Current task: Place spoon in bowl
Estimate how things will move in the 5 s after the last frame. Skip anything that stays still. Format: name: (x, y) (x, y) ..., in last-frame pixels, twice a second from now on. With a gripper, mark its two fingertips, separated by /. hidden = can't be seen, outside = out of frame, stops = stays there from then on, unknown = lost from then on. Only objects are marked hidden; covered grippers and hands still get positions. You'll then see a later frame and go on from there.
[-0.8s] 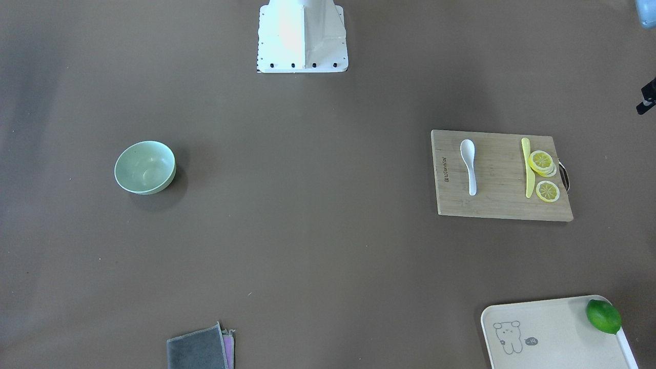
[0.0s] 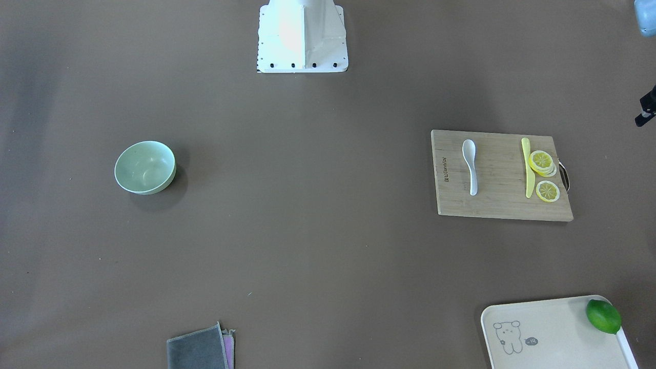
pale green bowl: (145, 167) (145, 167) (145, 167) (145, 167) (145, 167) (159, 165) (201, 159) (244, 152) (279, 144) (310, 136) (315, 139)
white spoon: (469, 164) (469, 164) (469, 164) (469, 164) (469, 164) (469, 164) (469, 164) (469, 164) (470, 166) (470, 168) (442, 167)
robot's left gripper: outside/(639, 124) outside/(641, 127) outside/(641, 132) (637, 154)/(595, 145) (574, 166)/(536, 157) (552, 172)/(515, 164) (528, 171)/(493, 165) (490, 169)/(460, 165) (475, 169)/(458, 166) (470, 170)/(466, 169) (445, 168)/(443, 168)
robot's right gripper: outside outside outside (11, 152)/outside (94, 163)/(60, 166) (136, 162)/(107, 164) (137, 164)/(135, 164) (205, 159)/(204, 159) (267, 140)/(266, 140) (288, 137)/(287, 137) (298, 137)/(286, 137)

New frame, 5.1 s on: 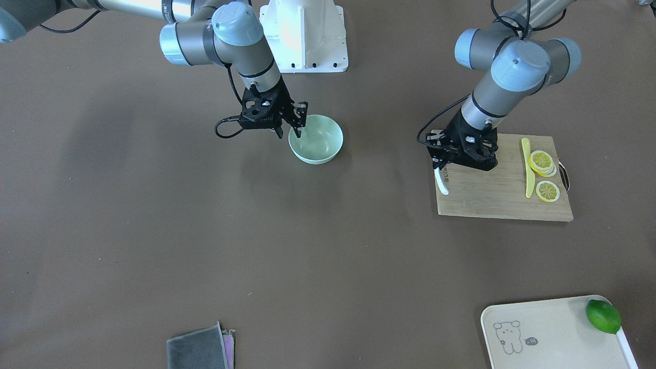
white spoon: (438, 167) (370, 154) (324, 146) (319, 149) stops
robot's left gripper: (438, 168)/(435, 167) (363, 155)/(360, 154) (328, 142)/(319, 139) (384, 155)/(348, 144) (509, 181)/(470, 169) (636, 158)/(596, 144) outside/(635, 120) outside/(636, 119) outside/(639, 118) stops
robot's right gripper: (299, 137)/(284, 137) (256, 140)/(222, 141) (194, 149)/(158, 151) (159, 156)/(122, 157) (62, 161)/(20, 164) outside outside outside outside outside outside

